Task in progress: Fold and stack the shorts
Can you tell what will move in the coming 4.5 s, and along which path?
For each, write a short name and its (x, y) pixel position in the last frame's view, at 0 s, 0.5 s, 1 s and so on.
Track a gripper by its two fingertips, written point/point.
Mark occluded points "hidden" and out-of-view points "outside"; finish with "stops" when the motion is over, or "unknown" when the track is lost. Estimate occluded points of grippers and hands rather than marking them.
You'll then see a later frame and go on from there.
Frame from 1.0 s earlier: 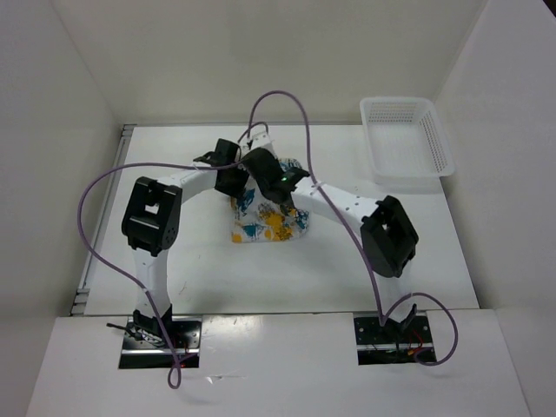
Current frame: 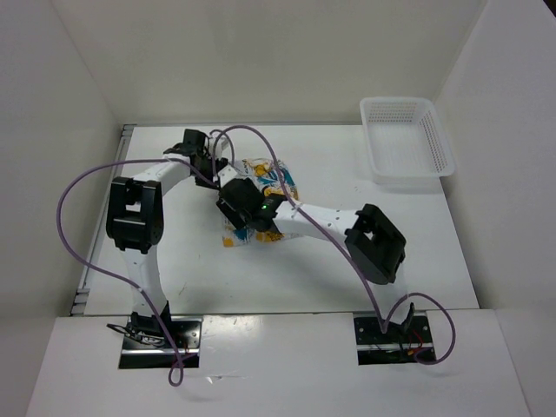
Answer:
robot's left gripper: (215, 188)/(226, 190) (200, 161)/(216, 165) (230, 193)/(239, 196) (228, 184)/(235, 186) (220, 182)/(233, 187) (218, 220)/(228, 223) (199, 183)/(224, 190) (135, 180)/(164, 178) (123, 181)/(154, 179) (124, 182)/(155, 180)
robot's right gripper: (237, 217)/(253, 204) (262, 196)/(279, 188) (277, 225)/(282, 223) (277, 232)/(278, 232) (274, 204)/(284, 202) (294, 207)/(300, 207) (331, 168)/(348, 173) (368, 166)/(395, 177) (371, 169)/(399, 179) (370, 172)/(399, 182)

